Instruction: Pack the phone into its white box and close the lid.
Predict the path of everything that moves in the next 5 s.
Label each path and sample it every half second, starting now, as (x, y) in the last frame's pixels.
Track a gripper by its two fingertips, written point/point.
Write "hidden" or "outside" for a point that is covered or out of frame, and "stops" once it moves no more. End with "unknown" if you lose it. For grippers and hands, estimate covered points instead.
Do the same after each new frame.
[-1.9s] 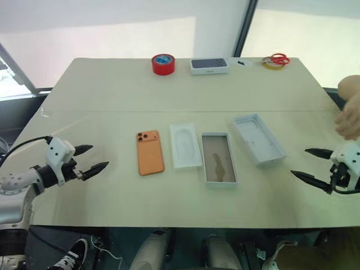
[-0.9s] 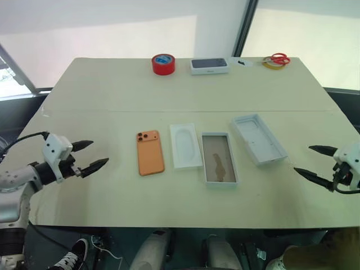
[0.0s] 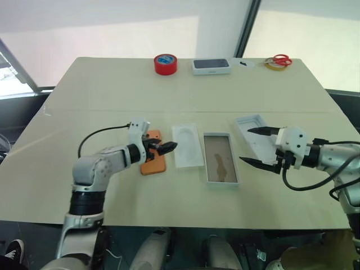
white insert tray: (186, 146) (188, 145) (190, 145) (191, 144) (181, 132) (187, 120) (196, 132) (203, 138) (210, 144) (211, 146) (206, 145)
white box base with brown interior: (220, 159) (222, 159) (224, 160) (224, 160) (226, 160) (210, 142) (209, 146) (209, 146) (209, 146) (208, 146) (205, 146)
left gripper: (161, 140)/(178, 143) (168, 141)/(180, 144) (175, 143)/(181, 145) (180, 143)/(182, 145) (170, 133)/(172, 134) (175, 122)/(177, 123) (183, 133)/(185, 134) (190, 133)/(192, 134) (197, 133)/(199, 134) (183, 127)/(187, 131) (148, 134)/(154, 144)
right gripper: (247, 130)/(238, 157) (247, 133)/(238, 159) (247, 135)/(238, 161) (241, 148)/(237, 177) (222, 175)/(220, 190) (209, 163)/(207, 165) (231, 150)/(228, 169) (236, 144)/(231, 163) (241, 137)/(233, 157) (229, 136)/(223, 150) (201, 145)/(201, 146)

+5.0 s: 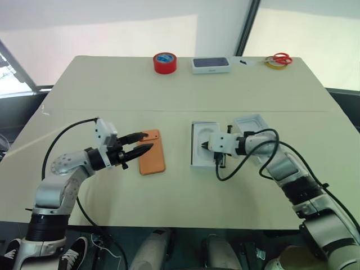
white insert tray: (206, 145) (202, 143) (198, 143) stops
white box base with brown interior: (205, 146) (202, 145) (198, 145) stops
left gripper: (148, 134)/(154, 144) (147, 130)/(155, 140) (123, 141)/(130, 143) (129, 144)/(134, 145) (134, 146)/(137, 147) (141, 146)/(144, 147) (146, 146)/(151, 145) (148, 145)/(153, 143) (155, 151)/(160, 149) (155, 155)/(160, 153) (154, 158)/(157, 157)
right gripper: (201, 145)/(201, 146) (193, 140)/(193, 141) (179, 129)/(179, 130) (170, 138)/(170, 140) (160, 148)/(160, 150) (161, 149)/(161, 151) (162, 149)/(162, 151) (164, 148)/(164, 150) (162, 148)/(162, 151) (160, 150)/(160, 152) (159, 150)/(159, 153)

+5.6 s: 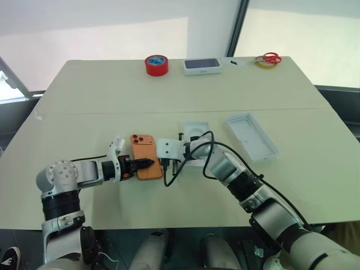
orange phone: (146, 157) (147, 152) (150, 144) (151, 142) (155, 139) (169, 136) (181, 141) (193, 145) stops
white insert tray: (197, 144) (197, 144) (198, 144) (199, 144) (195, 144) (186, 146) (190, 146) stops
white box base with brown interior: (197, 146) (197, 146) (198, 146) (199, 145) (195, 146) (186, 148) (190, 148) stops
left gripper: (152, 163)/(155, 161) (153, 158)/(155, 157) (157, 150)/(159, 149) (158, 149)/(160, 148) (162, 147)/(165, 146) (175, 143)/(177, 142) (187, 147)/(189, 146) (199, 145)/(202, 144) (189, 148)/(191, 148) (179, 151)/(181, 152) (175, 155)/(177, 157)
right gripper: (159, 151)/(159, 154) (166, 150)/(166, 154) (197, 158)/(197, 173) (195, 163)/(195, 169) (194, 164)/(193, 169) (190, 155)/(189, 173) (214, 142)/(212, 163) (215, 140)/(212, 160) (212, 142)/(210, 156) (209, 144)/(208, 151) (205, 146)/(205, 148)

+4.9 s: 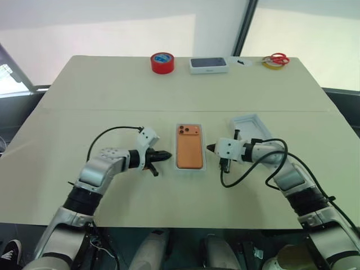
orange phone: (190, 147) (204, 147) (218, 147) (218, 147) (218, 147) (218, 147) (215, 146) stops
white insert tray: (190, 147) (204, 147) (219, 147) (219, 147) (219, 147) (219, 147) (216, 147) stops
white box base with brown interior: (190, 148) (205, 148) (219, 148) (219, 148) (219, 148) (219, 148) (216, 148) stops
white box lid with orange phone picture: (258, 139) (258, 139) (258, 139) (258, 139) (258, 139) (259, 138) (254, 138) (245, 121) (209, 110) (179, 131) (177, 142)
left gripper: (171, 154)/(172, 155) (189, 154)/(190, 156) (202, 153)/(203, 155) (202, 155)/(202, 157) (166, 133)/(177, 150) (153, 140)/(159, 164) (150, 139)/(157, 165) (150, 135)/(159, 159) (151, 130)/(162, 151) (156, 130)/(166, 147) (167, 143)/(169, 146)
right gripper: (206, 146)/(206, 148) (220, 153)/(220, 155) (234, 161)/(234, 163) (233, 151)/(233, 152) (241, 146)/(239, 146) (252, 138)/(235, 149) (246, 145)/(239, 150) (237, 132)/(234, 134) (205, 123)/(203, 124) (179, 145)/(177, 146) (176, 149)/(174, 150)

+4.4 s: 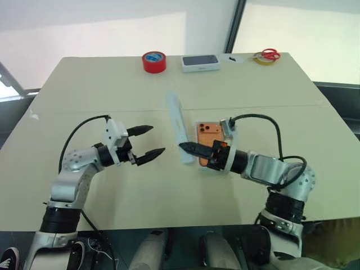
white box lid with orange phone picture: (180, 129) (175, 142) (185, 141) (201, 143) (203, 146) (206, 147) (210, 146) (214, 146) (217, 145) (220, 145) (222, 145)
left gripper: (154, 127)/(165, 148) (164, 142)/(166, 146) (179, 144)/(180, 146) (194, 140)/(195, 142) (187, 146)/(188, 147) (187, 147)/(188, 148) (191, 146)/(192, 148) (194, 143)/(195, 145) (196, 141)/(197, 143) (199, 139)/(199, 141) (202, 133)/(203, 135)
right gripper: (180, 144)/(178, 145) (174, 150)/(172, 151) (183, 144)/(181, 145) (209, 146)/(207, 147) (235, 132)/(233, 134) (234, 131)/(232, 133) (226, 135)/(224, 137) (229, 135)/(228, 137) (234, 136)/(233, 137) (240, 136)/(238, 138) (238, 133)/(237, 135)

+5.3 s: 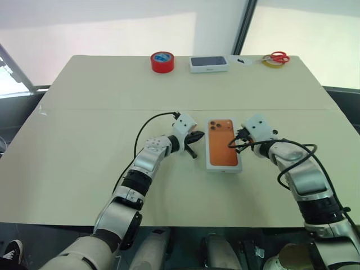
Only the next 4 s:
left gripper: (204, 132)/(205, 134) (202, 132)/(202, 134) (197, 133)/(198, 134) (201, 141)/(201, 142) (203, 143)/(204, 145) (205, 142)/(206, 143) (208, 137)/(209, 139) (188, 134)/(193, 140) (156, 123)/(167, 138)
right gripper: (237, 132)/(236, 133) (236, 134)/(235, 136) (244, 131)/(242, 133) (240, 139)/(239, 141) (238, 142)/(237, 143) (231, 139)/(230, 140) (222, 134)/(221, 136) (229, 137)/(224, 145) (241, 128)/(229, 147)

